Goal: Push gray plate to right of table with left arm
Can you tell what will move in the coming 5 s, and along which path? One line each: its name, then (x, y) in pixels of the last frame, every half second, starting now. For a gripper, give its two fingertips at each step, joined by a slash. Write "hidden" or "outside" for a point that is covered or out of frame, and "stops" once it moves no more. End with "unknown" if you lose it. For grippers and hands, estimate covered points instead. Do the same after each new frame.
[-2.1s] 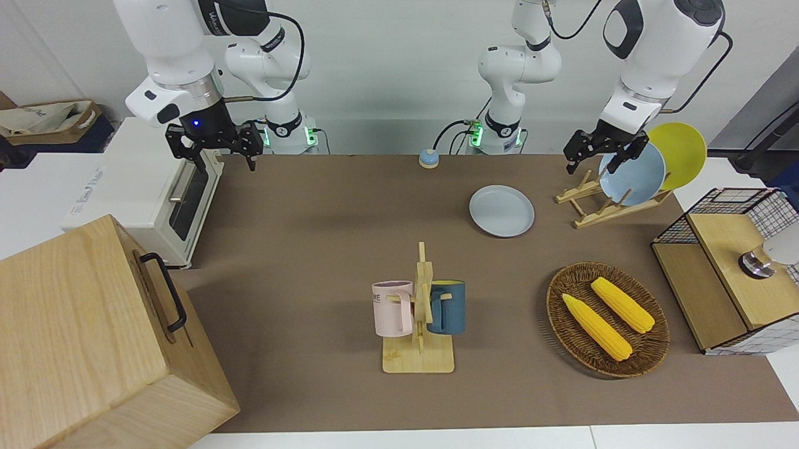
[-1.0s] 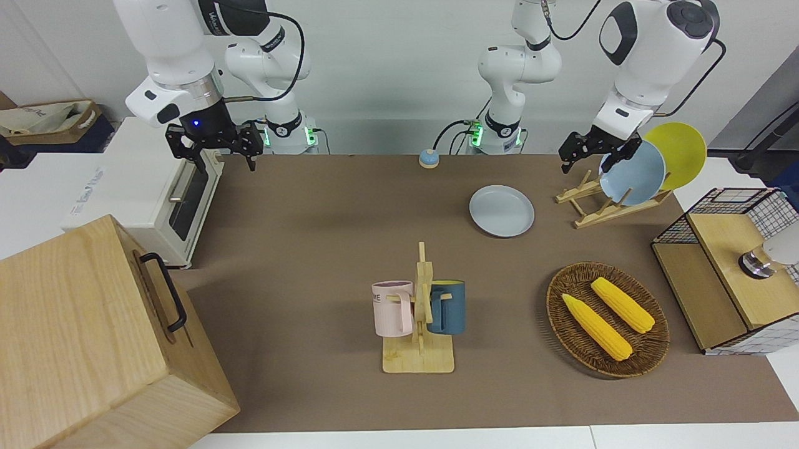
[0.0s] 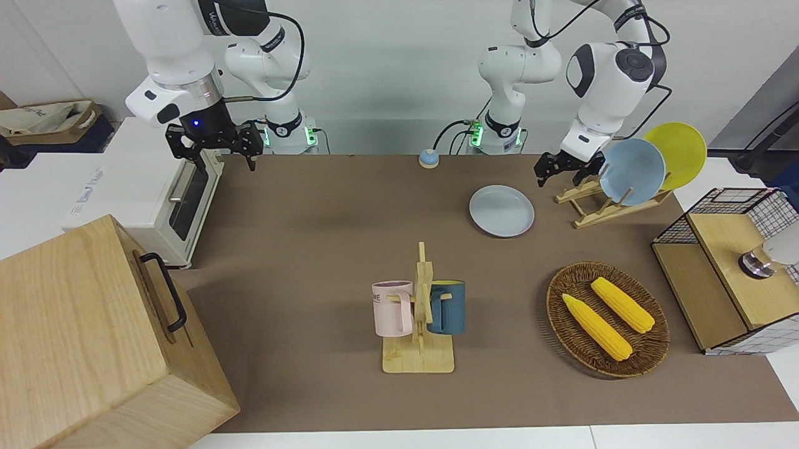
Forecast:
gray plate: (502, 211) (502, 211) (502, 211) (502, 211) (502, 211) (502, 211) (501, 211) (500, 211) (485, 212) (463, 213) (435, 213)
robot's left gripper: (540, 184)/(572, 183) (530, 189)/(562, 187) (522, 195)/(552, 194) (518, 203)/(547, 201) (515, 207)/(543, 206) (515, 208)/(541, 207) (527, 210)/(528, 210) (527, 210)/(527, 210) (513, 212)/(514, 212) (490, 212)/(491, 212) (461, 211)/(461, 211)

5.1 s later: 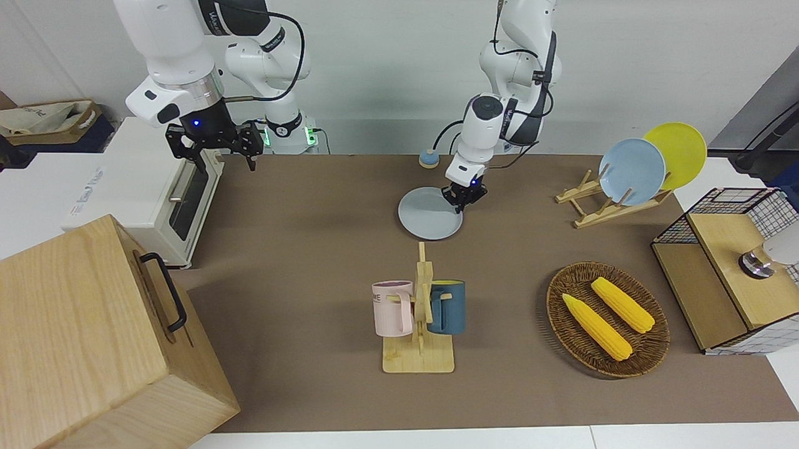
gray plate: (431, 213) (405, 213) (382, 215) (356, 220) (341, 224) (333, 226) stops
robot's left gripper: (458, 211)/(458, 211) (433, 210)/(433, 210) (410, 210)/(411, 210) (383, 214)/(384, 214) (364, 220)/(365, 220) (361, 221)/(362, 221) (346, 224)/(367, 220) (345, 225)/(374, 218) (358, 226)/(387, 220) (378, 217)/(409, 213) (423, 209)/(456, 204)

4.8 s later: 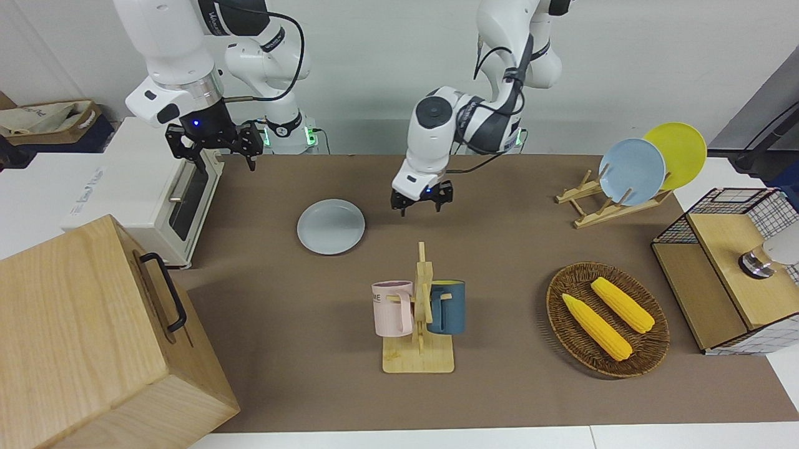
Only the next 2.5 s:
robot's left gripper: (402, 213)/(434, 209) (454, 202)/(488, 199) (502, 192)/(537, 190) (549, 172)/(585, 173) (574, 160)/(612, 162) (580, 156)/(620, 157)

